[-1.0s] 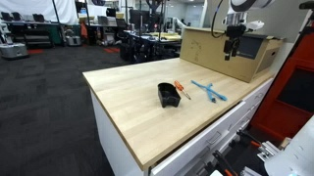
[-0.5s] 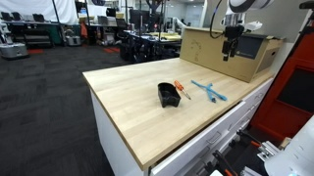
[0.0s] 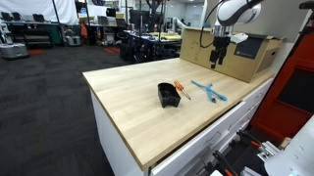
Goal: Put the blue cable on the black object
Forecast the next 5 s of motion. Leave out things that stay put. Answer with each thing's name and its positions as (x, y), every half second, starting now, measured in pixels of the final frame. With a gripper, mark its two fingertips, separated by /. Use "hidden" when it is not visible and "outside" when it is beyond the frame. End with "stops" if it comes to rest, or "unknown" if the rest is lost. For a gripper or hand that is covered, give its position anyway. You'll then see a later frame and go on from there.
long blue cable: (210, 90) (210, 90) (210, 90) (209, 90) (209, 89) (211, 85) (206, 82) (198, 79) (190, 76) (182, 80) (175, 86)
black robot gripper: (212, 68)/(220, 65) (209, 76)/(216, 72) (206, 83)/(212, 80) (203, 90)/(208, 87) (204, 88)/(206, 87) (205, 85)/(207, 84) (201, 81)/(202, 80) (193, 79)/(194, 77) (185, 76)/(186, 75) (178, 81)/(178, 79) (170, 87)/(171, 85)

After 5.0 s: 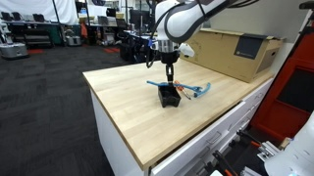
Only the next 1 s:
long blue cable: (175, 86) (171, 87) (168, 88)
black robot gripper: (170, 87)/(171, 85) (169, 84)/(169, 80) (168, 82)/(168, 76)

